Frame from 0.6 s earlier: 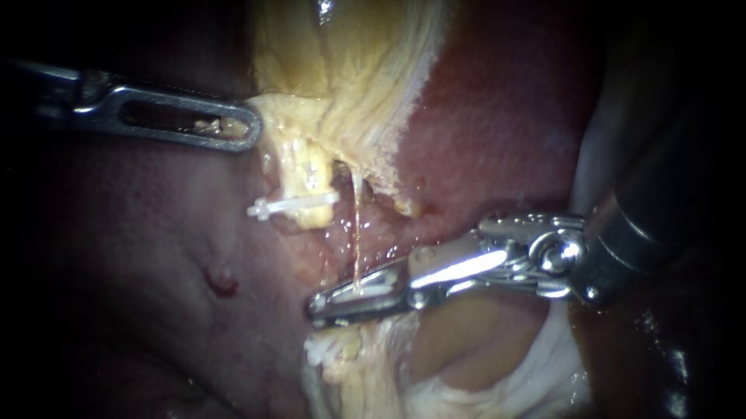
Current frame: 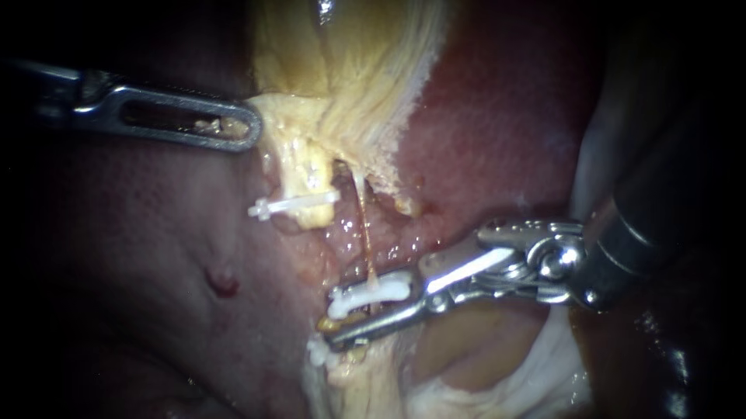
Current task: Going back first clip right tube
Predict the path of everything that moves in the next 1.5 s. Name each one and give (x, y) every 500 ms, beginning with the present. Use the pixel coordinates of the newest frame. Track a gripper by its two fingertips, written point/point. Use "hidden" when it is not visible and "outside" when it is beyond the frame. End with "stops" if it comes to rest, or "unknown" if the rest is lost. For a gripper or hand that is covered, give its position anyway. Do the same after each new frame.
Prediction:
white surgical clip: (369, 293) (368, 284) (368, 277) (371, 278)
right gripper: (332, 294)/(326, 342) (365, 256)/(365, 316) (400, 222)/(405, 291) (449, 201)/(451, 275)

